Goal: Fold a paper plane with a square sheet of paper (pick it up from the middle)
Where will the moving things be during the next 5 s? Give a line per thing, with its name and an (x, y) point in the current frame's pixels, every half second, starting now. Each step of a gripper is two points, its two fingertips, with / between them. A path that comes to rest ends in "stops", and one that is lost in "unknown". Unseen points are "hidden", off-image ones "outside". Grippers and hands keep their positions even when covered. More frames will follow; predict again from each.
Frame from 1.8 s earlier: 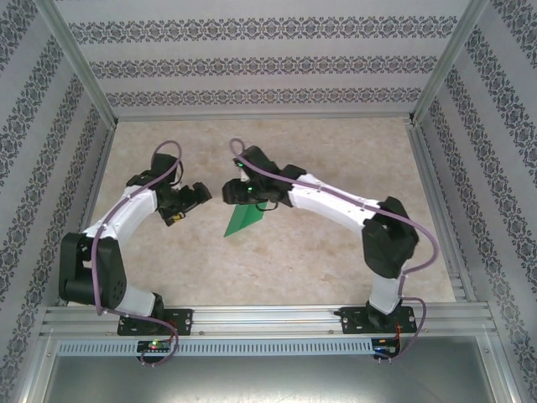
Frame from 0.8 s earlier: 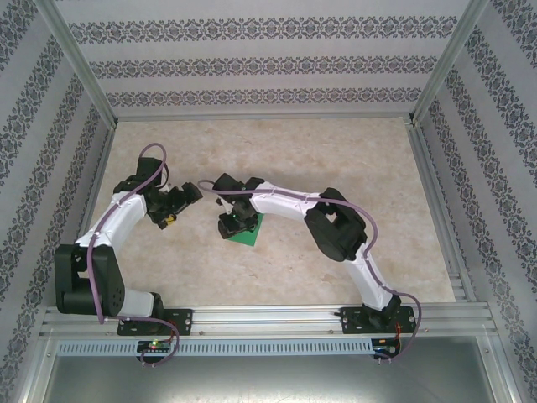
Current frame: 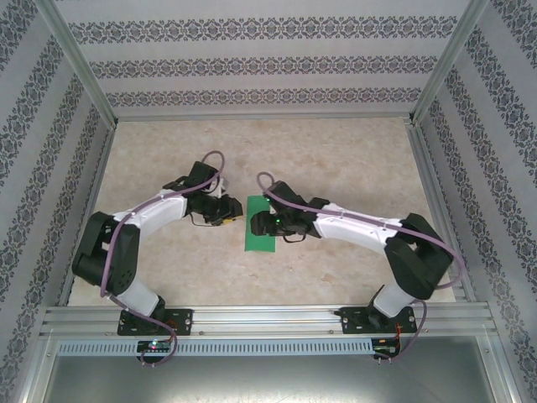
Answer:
green paper: (261, 223) (261, 223) (258, 222) (255, 221) (252, 220) stops
robot's left gripper: (235, 219)/(242, 215) (252, 224)/(253, 223) (248, 221)/(249, 220) (242, 222)/(243, 222) (242, 222)/(243, 222) (242, 222)/(243, 222) (242, 222)/(243, 222) (243, 222)/(243, 222) (244, 221)/(245, 221) stops
robot's right gripper: (255, 228)/(270, 228) (269, 224)/(283, 230) (271, 223)/(284, 229) (265, 232)/(274, 235) (262, 238)/(269, 241) (261, 236)/(267, 239) (256, 225)/(264, 230) (261, 231)/(265, 234) (268, 234)/(268, 234) (267, 231)/(267, 231) (256, 225)/(256, 225)

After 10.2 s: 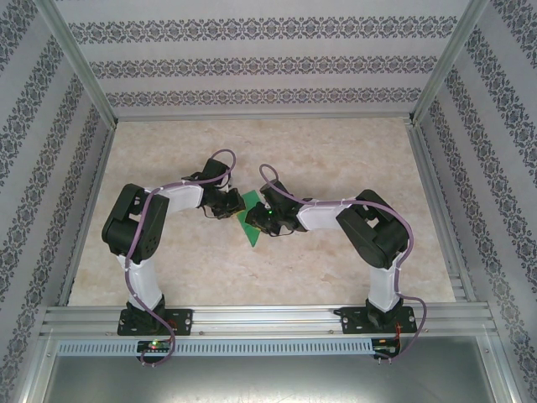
robot's left gripper: (241, 211)/(243, 210) (226, 206)/(233, 201) (239, 218)/(240, 218) (246, 226)/(246, 226) (244, 227)/(245, 227) (243, 225)/(244, 225) (243, 225)/(244, 225) (242, 221)/(243, 221) (242, 220)/(243, 220) (243, 216)/(247, 215) (248, 228)/(249, 228)
robot's right gripper: (248, 222)/(253, 225) (244, 220)/(253, 225) (251, 226)/(251, 226) (251, 226)/(251, 226) (254, 219)/(254, 219) (255, 215)/(255, 215) (258, 219)/(258, 219) (273, 204)/(273, 204) (255, 218)/(255, 218) stops

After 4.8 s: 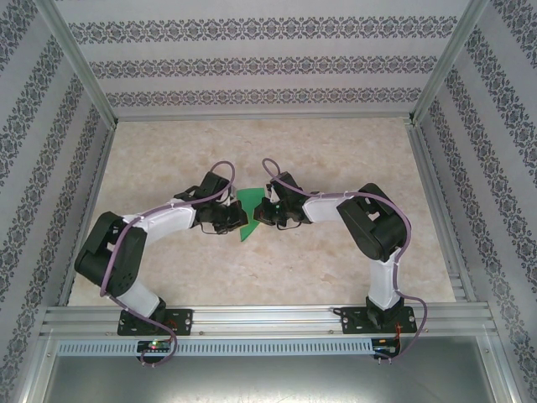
robot's left gripper: (247, 224)/(248, 223) (249, 232)/(250, 232) (248, 233)/(248, 232) (244, 239)/(244, 239) (241, 236)/(242, 236) (245, 236)/(246, 236) (245, 236)/(246, 236) (245, 236)/(246, 236) (246, 237)/(247, 236) (247, 235)/(247, 235) (244, 241)/(245, 240)
robot's right gripper: (256, 218)/(256, 218) (255, 218)/(255, 218) (255, 218)/(255, 218) (255, 218)/(255, 218) (255, 218)/(255, 218) (255, 218)/(255, 218) (256, 219)/(256, 219) (253, 224)/(253, 224) (281, 205)/(281, 205) (255, 219)/(255, 219) (253, 221)/(253, 221)

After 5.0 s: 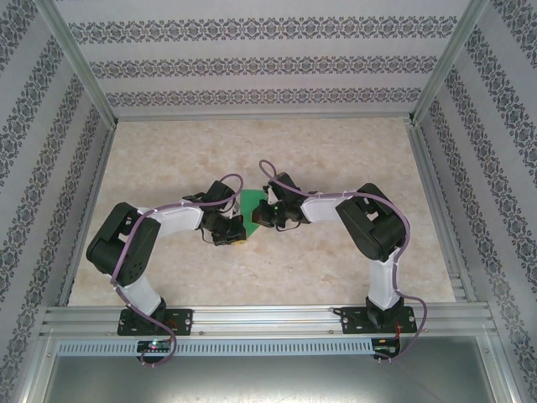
green paper: (253, 212) (254, 212) (254, 213) (254, 213) (254, 213) (254, 213) (254, 212) (254, 211) (265, 200) (276, 200) (285, 209)
robot's left gripper: (244, 241)/(245, 241) (249, 233)/(250, 233) (247, 238)/(248, 237) (237, 249)/(238, 249) (248, 220)/(250, 219) (247, 222)/(248, 222) (243, 223)/(244, 223) (241, 224)/(242, 224) (230, 214)/(244, 211) (221, 203)/(246, 199) (243, 213)/(267, 222)
robot's right gripper: (253, 221)/(253, 221) (254, 221)/(254, 221) (254, 222)/(254, 222) (254, 222)/(254, 222) (257, 209)/(266, 213) (269, 207)/(281, 214) (258, 213)/(267, 218) (254, 213)/(258, 216) (265, 208)/(265, 208) (279, 199)/(279, 199) (284, 210)/(284, 210)

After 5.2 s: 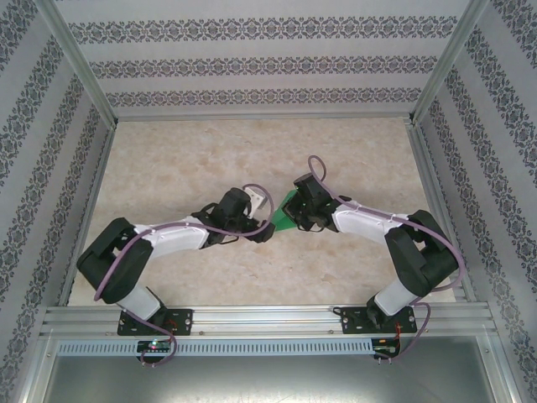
robot's left gripper: (251, 214)/(271, 227) (269, 213)/(282, 229) (276, 219)/(282, 229) (278, 222)/(280, 225) (280, 218)/(282, 219) (283, 224)/(284, 224) (286, 226)/(287, 226) (286, 227)/(286, 227) (285, 225)/(286, 225) (285, 226)/(290, 225) (276, 217)/(280, 216)
robot's right gripper: (287, 212)/(287, 212) (290, 214)/(290, 214) (288, 214)/(288, 215) (287, 207)/(296, 218) (294, 197)/(307, 208) (289, 209)/(299, 215) (292, 211)/(302, 215) stops

